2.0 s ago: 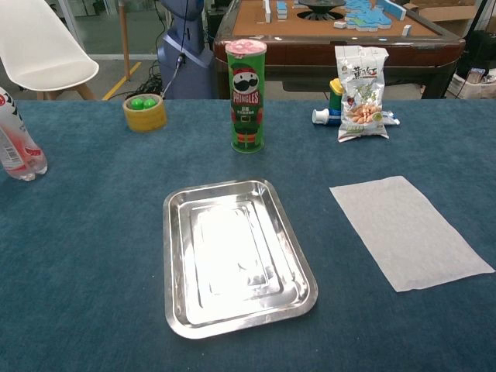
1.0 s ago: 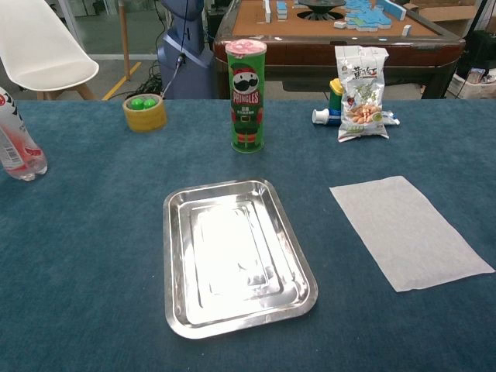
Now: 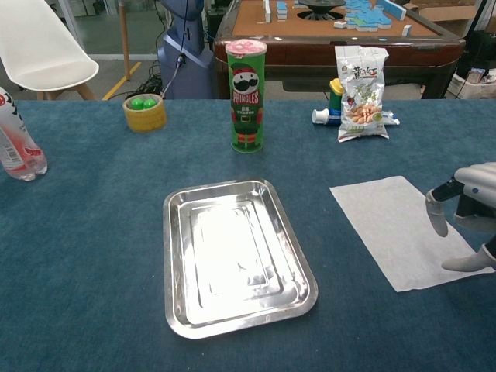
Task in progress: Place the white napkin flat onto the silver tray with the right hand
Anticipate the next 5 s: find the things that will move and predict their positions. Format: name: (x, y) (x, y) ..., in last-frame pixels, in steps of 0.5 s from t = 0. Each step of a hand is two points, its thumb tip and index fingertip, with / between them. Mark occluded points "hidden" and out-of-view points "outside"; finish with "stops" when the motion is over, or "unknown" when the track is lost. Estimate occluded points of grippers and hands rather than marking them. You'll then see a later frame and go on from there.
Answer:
white napkin: (406, 233) (406, 233) (406, 233) (406, 233) (405, 228) (401, 215) (398, 207) (387, 196) (357, 186) (315, 184) (281, 189)
right robot hand: (443, 265)/(444, 235) (425, 282)/(422, 251) (417, 293)/(415, 263) (412, 295)/(411, 262) (408, 286)/(408, 253) (400, 260)/(407, 251) (395, 241)/(404, 238) (374, 216)/(383, 213) (329, 197)/(337, 194) (283, 193)/(291, 190) (251, 198)/(260, 194)

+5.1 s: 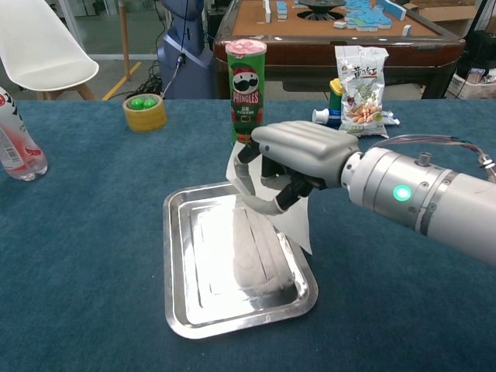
white napkin: (274, 190) (253, 207) (242, 224) (243, 241) (250, 242) (260, 246) (260, 246) (260, 246) (257, 246) (250, 248) (244, 249)
right robot hand: (245, 198)/(253, 195) (219, 219)/(228, 215) (205, 241)/(215, 236) (199, 264)/(208, 259) (218, 288)/(214, 257) (239, 280)/(227, 244) (269, 247)/(259, 241) (273, 218)/(261, 247) (264, 222)/(250, 247) (255, 225)/(241, 250) (247, 226)/(235, 252)

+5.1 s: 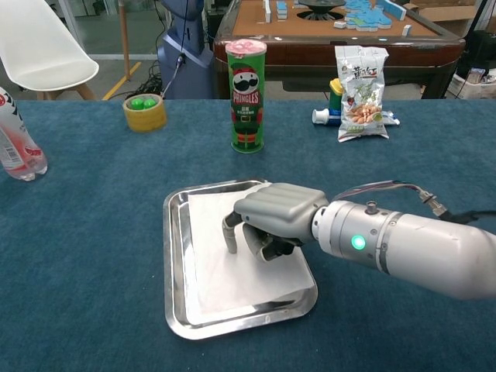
right robot hand: (245, 226)/(233, 253) (237, 227)/(223, 252) (235, 227)/(220, 252) (243, 214)/(227, 238) (259, 203)/(245, 225) (260, 201)/(246, 223) (272, 186)/(257, 205) (334, 171)/(317, 171) (397, 178)/(379, 154) outside outside

